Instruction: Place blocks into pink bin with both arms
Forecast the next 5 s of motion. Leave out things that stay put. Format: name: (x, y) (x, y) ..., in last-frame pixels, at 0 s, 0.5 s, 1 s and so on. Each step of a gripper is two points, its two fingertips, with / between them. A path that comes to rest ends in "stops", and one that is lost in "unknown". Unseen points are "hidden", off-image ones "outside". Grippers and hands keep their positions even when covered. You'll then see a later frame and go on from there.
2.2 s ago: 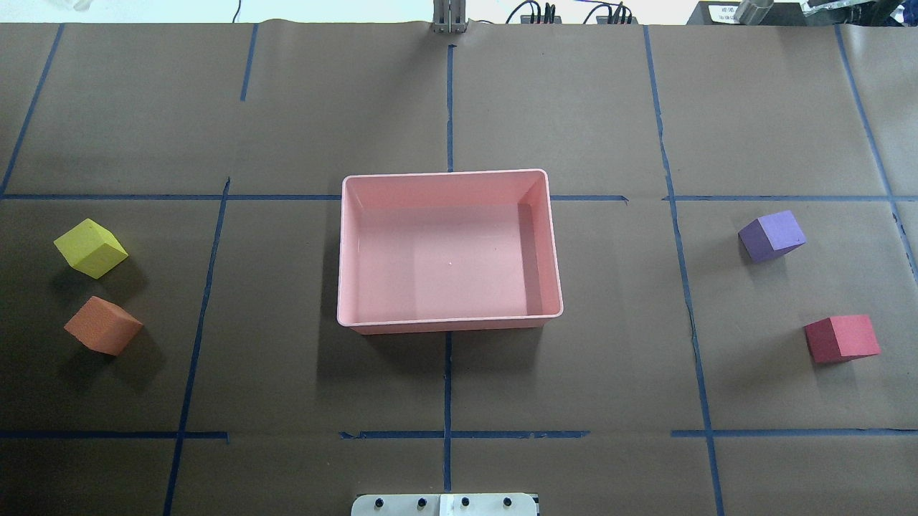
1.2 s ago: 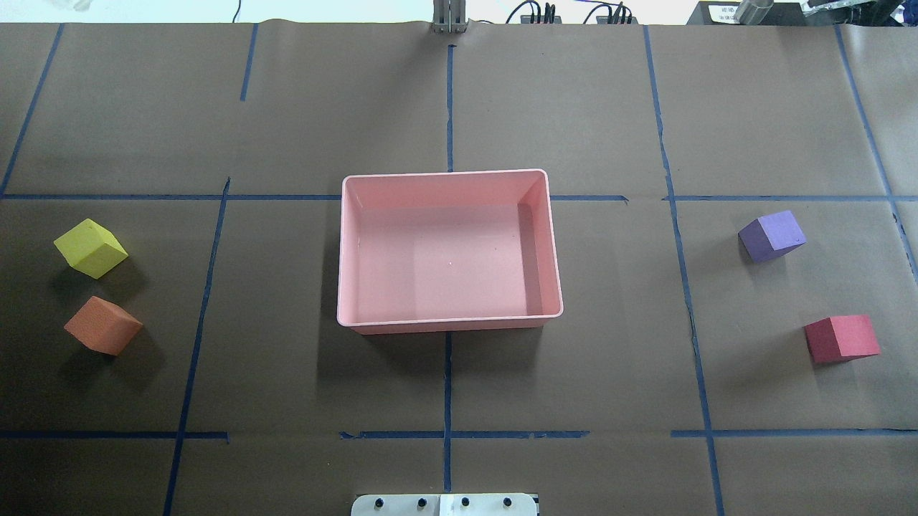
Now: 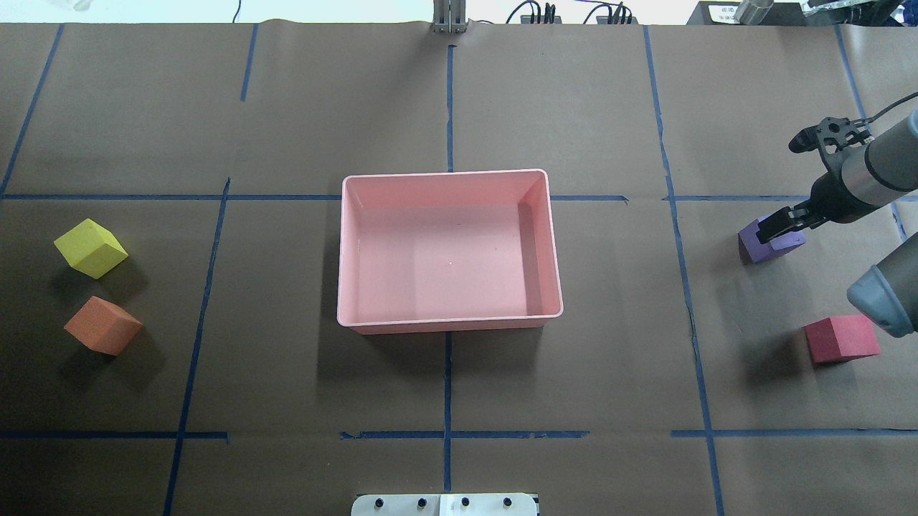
purple block: (772, 236) (769, 238) (731, 216) (657, 195) (534, 203) (481, 257) (485, 294) stops
robot's left gripper: outside outside outside outside outside outside outside (15, 195)/(48, 225) (53, 211)/(83, 243) (65, 226)/(94, 258) (81, 233)/(109, 263)
robot's right gripper: (758, 243)/(803, 229) (745, 252)/(785, 240) (712, 227)/(742, 219) (593, 185)/(627, 188) (479, 212)/(516, 221) (438, 261)/(491, 272) (457, 252)/(516, 258) (524, 221)/(584, 220) (554, 214)/(613, 210) (559, 216)/(619, 213) (562, 218)/(621, 214)

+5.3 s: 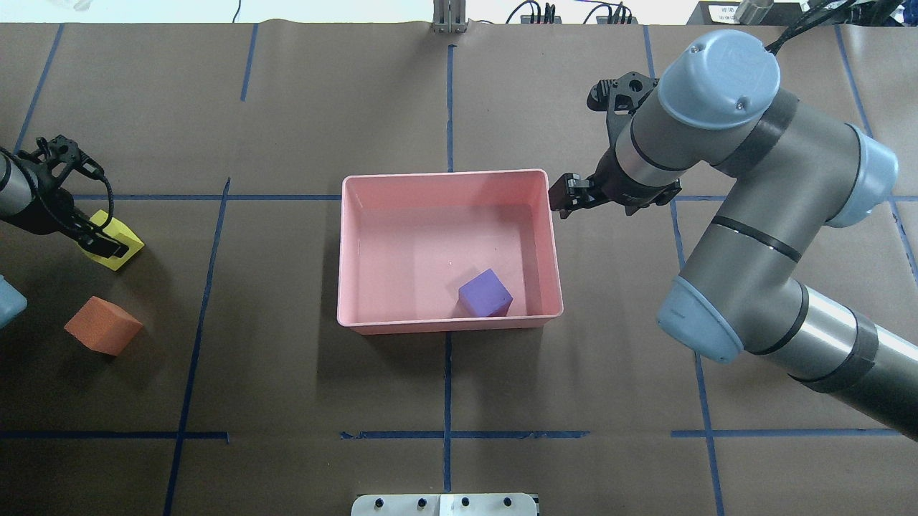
yellow block: (110, 241) (134, 219) (212, 194) (325, 216) (378, 256) (396, 269) stops
red block: hidden hidden (842, 338) (842, 338) (842, 338) (842, 338) (842, 338) (842, 338) (842, 338) (763, 297) (666, 262)
robot's left gripper: (106, 231)/(125, 249) (146, 199)/(168, 212) (208, 163)/(238, 167) (336, 211)/(374, 211) (358, 228)/(421, 224) (359, 229)/(421, 225) (358, 229)/(421, 225) (357, 229)/(420, 225) (356, 230)/(419, 226) (327, 236)/(389, 241) (233, 254)/(290, 279)
robot's right gripper: (565, 212)/(625, 208) (617, 199)/(675, 190) (759, 215)/(814, 195) (877, 269)/outside (886, 292)/outside (849, 306)/(902, 300) (832, 326)/(883, 317) (822, 336)/(873, 325) (818, 347)/(864, 335) (770, 322)/(804, 314) (642, 258)/(681, 256)

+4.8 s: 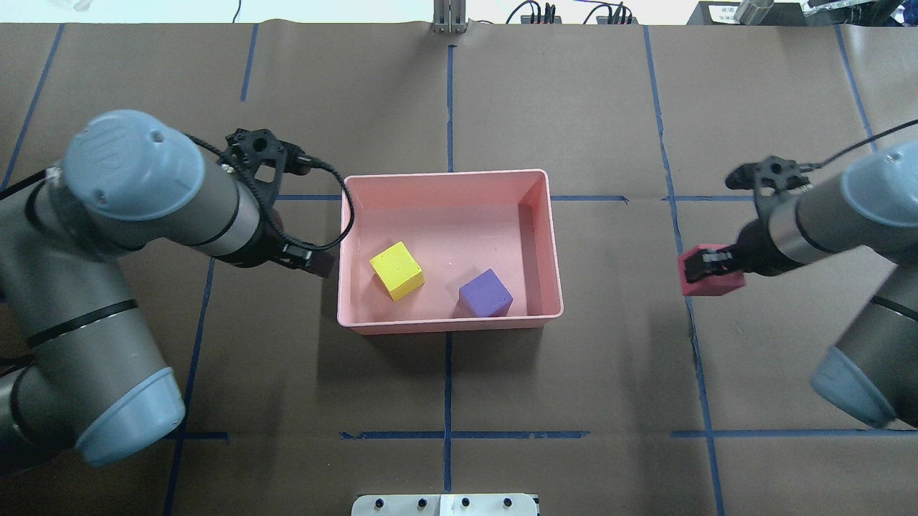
red block: (710, 269) (578, 247) (485, 249) (442, 248) (427, 248) stops
orange block: hidden (103, 325) (103, 325) (103, 325) (103, 325) (103, 325) (101, 324) (97, 322) (115, 335) (116, 330) (174, 242)
robot's left gripper: (269, 246)/(327, 265) (161, 274)/(214, 305) (92, 295)/(138, 332) (94, 301)/(133, 334) (73, 290)/(114, 320) (71, 283)/(113, 310) (80, 290)/(122, 316) (90, 311)/(131, 336) (106, 327)/(133, 344) (120, 300)/(146, 314) (208, 225)/(242, 232)
robot's right gripper: (689, 277)/(725, 273) (558, 242)/(600, 244) (466, 236)/(516, 243) (450, 235)/(510, 243) (453, 237)/(513, 244) (466, 241)/(526, 249) (473, 244)/(533, 252) (475, 245)/(535, 252) (475, 241)/(535, 248) (494, 219)/(555, 224) (582, 204)/(644, 199)

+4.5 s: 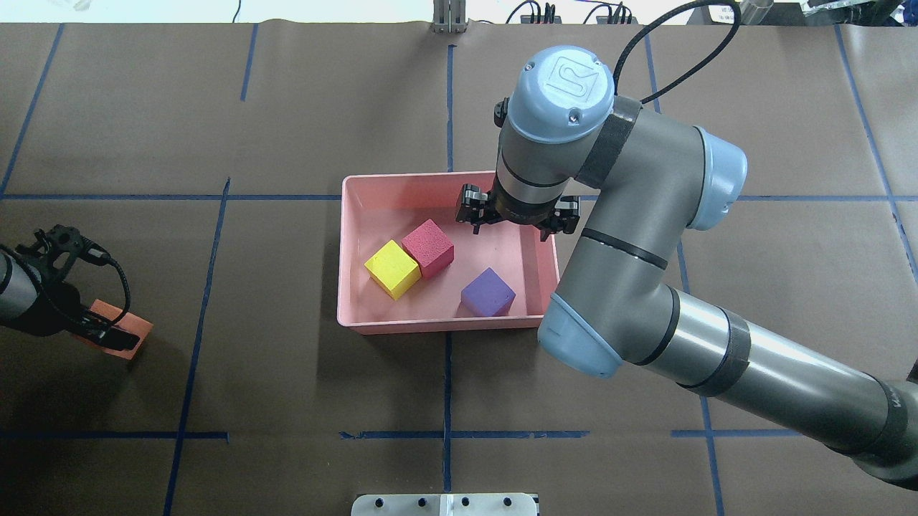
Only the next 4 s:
orange block: (116, 330) (174, 242) (336, 231) (499, 221) (508, 234) (516, 248) (522, 257) stops
robot's left gripper: (120, 300)/(146, 314) (208, 225)/(242, 232) (370, 215)/(407, 215) (476, 221)/(517, 218) (383, 210)/(444, 214) (195, 175)/(249, 196) outside/(3, 176) outside outside
robot's right gripper: (494, 219)/(555, 224) (582, 204)/(644, 199) (691, 194)/(749, 179) (763, 199)/(819, 179) (837, 208)/(892, 184) outside outside outside outside

